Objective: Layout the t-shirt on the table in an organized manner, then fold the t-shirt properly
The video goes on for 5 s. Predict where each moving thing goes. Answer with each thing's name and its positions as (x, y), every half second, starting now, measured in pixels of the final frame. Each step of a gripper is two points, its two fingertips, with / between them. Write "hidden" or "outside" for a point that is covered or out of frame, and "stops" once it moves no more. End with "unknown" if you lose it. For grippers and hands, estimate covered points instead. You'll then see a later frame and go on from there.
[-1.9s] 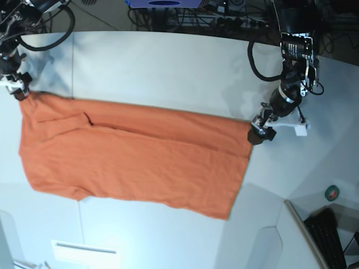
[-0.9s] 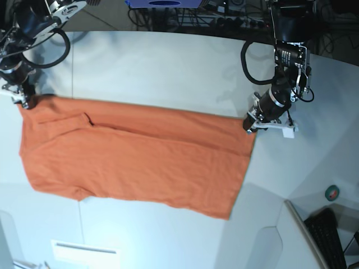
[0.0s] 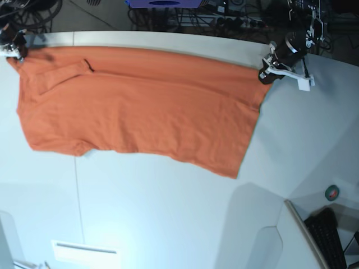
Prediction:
orange t-shirt: (140, 106) (146, 103) stops
robot's left gripper: (265, 82)/(265, 82) (271, 79)/(271, 80) (301, 73)/(289, 88) (285, 138)/(267, 142) (282, 153)/(265, 158) (278, 159)/(255, 165) (262, 169)/(238, 173) (251, 176)/(227, 179) (253, 166)/(229, 170) (245, 168)/(245, 168) (240, 169)/(240, 170)
robot's right gripper: (18, 59)/(18, 58) (23, 55)/(22, 54) (13, 52)/(9, 44) (27, 152)/(18, 148) (37, 150)/(28, 146) (35, 145)/(26, 142) (43, 144)/(31, 139) (39, 139)/(38, 138) (39, 139)/(38, 138) (39, 139)/(38, 139) (26, 147)/(25, 147)

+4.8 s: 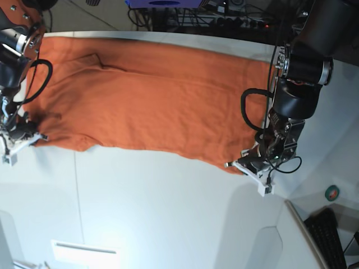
orange t-shirt: (145, 100) (142, 102) (140, 102) (140, 94) (140, 86) (140, 81) (140, 81) (140, 80) (140, 84) (141, 100) (141, 100)
robot's left gripper: (244, 170)/(243, 170) (243, 170)/(243, 170) (259, 161)/(258, 161) (266, 141)/(266, 141) (266, 111)/(265, 111) (264, 104)/(264, 104) (265, 100)/(265, 100) (287, 119)/(265, 120) (251, 101)/(251, 101) (251, 124)/(251, 124) (281, 128)/(266, 129)
robot's right gripper: (34, 144)/(33, 143) (22, 147)/(21, 147) (23, 146)/(22, 146) (20, 126)/(19, 125) (18, 108)/(17, 108) (28, 94)/(27, 94) (22, 93)/(21, 92) (16, 99)/(9, 98) (29, 92)/(29, 92) (26, 120)/(25, 120) (11, 122)/(11, 122)

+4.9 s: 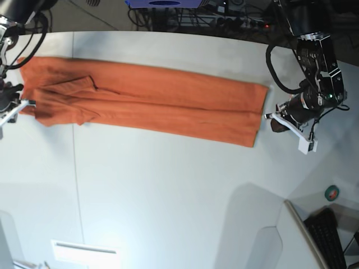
orange t-shirt: (141, 100) (141, 100) (141, 100) (164, 104) (154, 104) (144, 105) stops
robot's left gripper: (274, 129)/(273, 129) (273, 115)/(256, 119) (258, 116)/(252, 118) (283, 122)/(281, 122) (231, 124)/(229, 123) (191, 120)/(189, 119) (177, 122)/(175, 121) (177, 122)/(174, 121) (160, 111)/(137, 98) (190, 125)/(190, 125) (178, 142)/(177, 142)
robot's right gripper: (12, 124)/(12, 124) (13, 122)/(12, 122) (14, 121)/(13, 121) (15, 113)/(15, 113) (15, 113)/(15, 113) (15, 113)/(15, 113) (15, 113)/(15, 113) (15, 114)/(15, 114) (15, 115)/(14, 115) (14, 115)/(14, 115) (27, 114)/(26, 114)

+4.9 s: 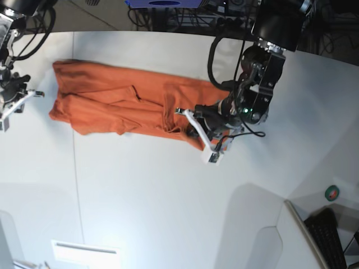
robot's left gripper: (189, 131)/(189, 131) (239, 163)/(238, 163) (334, 100)/(334, 100) (339, 95)/(339, 95) stops
robot's right gripper: (20, 114)/(20, 114) (111, 110)/(110, 111) (161, 100)/(146, 106) (171, 97)/(156, 103) (174, 96)/(160, 102) (173, 94)/(172, 94) (168, 85)/(167, 86) (171, 87)/(170, 87) (171, 84)/(170, 85) (174, 82)/(167, 86) (157, 91)/(149, 94)

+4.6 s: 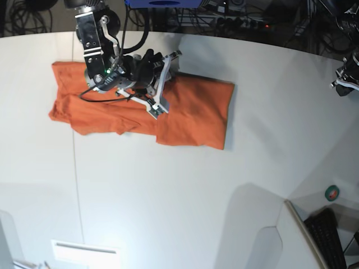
robot's left gripper: (340, 94)/(340, 94) (341, 94)/(341, 94) (341, 93)/(340, 93) (340, 93)/(340, 94) (340, 94)/(340, 94) (341, 93)/(340, 93) (341, 93)/(340, 94) (341, 93)/(341, 94) (338, 95)/(338, 95) (297, 110)/(297, 110) (264, 127)/(264, 127)
robot's right gripper: (174, 81)/(166, 85) (159, 105)/(151, 108) (161, 151)/(153, 153) (170, 147)/(156, 151) (167, 144)/(155, 147) (163, 143)/(162, 143) (160, 141)/(159, 141) (150, 141)/(149, 141) (117, 160)/(101, 159) (38, 117)/(30, 109) (55, 101)/(47, 95)

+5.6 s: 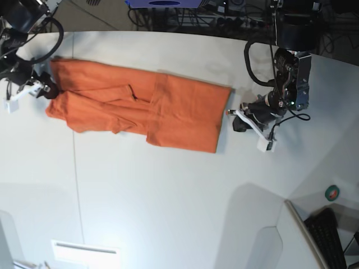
orange t-shirt: (138, 106) (138, 106) (138, 106) (133, 107) (128, 108) (127, 107) (132, 102) (135, 100) stops
robot's left gripper: (236, 129)/(236, 129) (237, 128)/(237, 128) (234, 128)/(234, 128) (219, 127)/(219, 127) (203, 127)/(203, 127) (181, 121)/(181, 121) (171, 110)/(171, 110) (171, 110)/(171, 110) (181, 111)/(181, 111) (245, 111)/(245, 111) (282, 106)/(282, 106)
robot's right gripper: (53, 99)/(46, 93) (55, 103)/(50, 96) (61, 102)/(55, 95) (71, 104)/(66, 100) (72, 110)/(71, 110) (82, 121)/(80, 121) (119, 118)/(117, 118) (130, 120)/(128, 120) (140, 110)/(138, 110) (176, 124)/(166, 125) (122, 125)/(121, 125)

